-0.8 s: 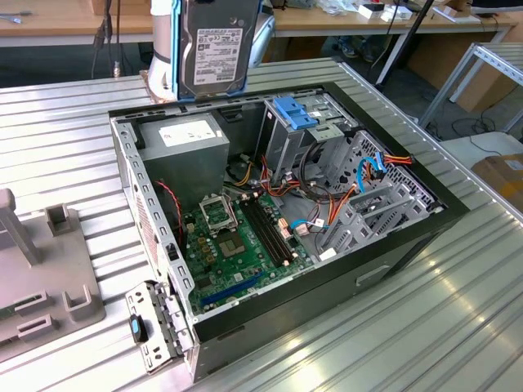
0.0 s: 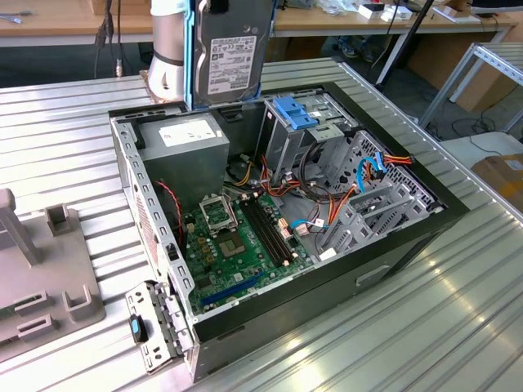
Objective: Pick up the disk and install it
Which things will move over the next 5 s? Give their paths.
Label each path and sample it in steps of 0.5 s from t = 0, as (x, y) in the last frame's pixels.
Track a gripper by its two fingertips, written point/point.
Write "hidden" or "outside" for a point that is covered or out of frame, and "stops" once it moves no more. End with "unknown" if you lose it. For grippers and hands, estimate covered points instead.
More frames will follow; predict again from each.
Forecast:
hard disk in blue caddy: (227, 42) (232, 49) (237, 57) (241, 63) (248, 71) (256, 82) (262, 90) (266, 95) (268, 97) (270, 99) (272, 101)
gripper: (208, 3)/(219, 14) (213, 10)/(224, 21) (217, 15)/(229, 28) (223, 23)/(235, 36) (230, 32)/(243, 45) (238, 41)/(251, 55) (246, 51)/(260, 66) (247, 53)/(261, 68) (247, 53)/(261, 68) (247, 53)/(261, 68) (250, 57)/(265, 72)

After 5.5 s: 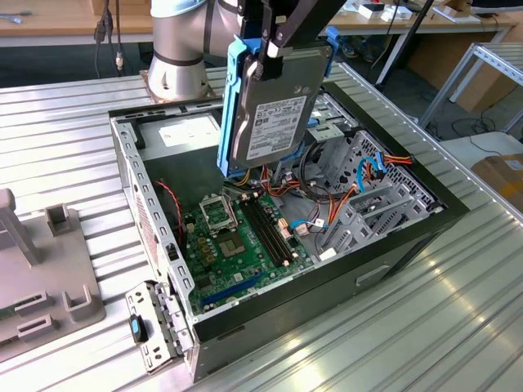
hard disk in blue caddy: (274, 103) (279, 111) (285, 118) (285, 118) (285, 118) (285, 118) (285, 118) (293, 122) (300, 127) (309, 125) (321, 127)
gripper: (255, 62)/(270, 78) (265, 73)/(281, 90) (267, 76)/(283, 94) (267, 77)/(283, 94) (267, 77)/(284, 94) (267, 77)/(284, 94) (268, 77)/(284, 94) (276, 79)/(292, 96) (281, 85)/(299, 103) (290, 84)/(308, 102) (309, 83)/(327, 100)

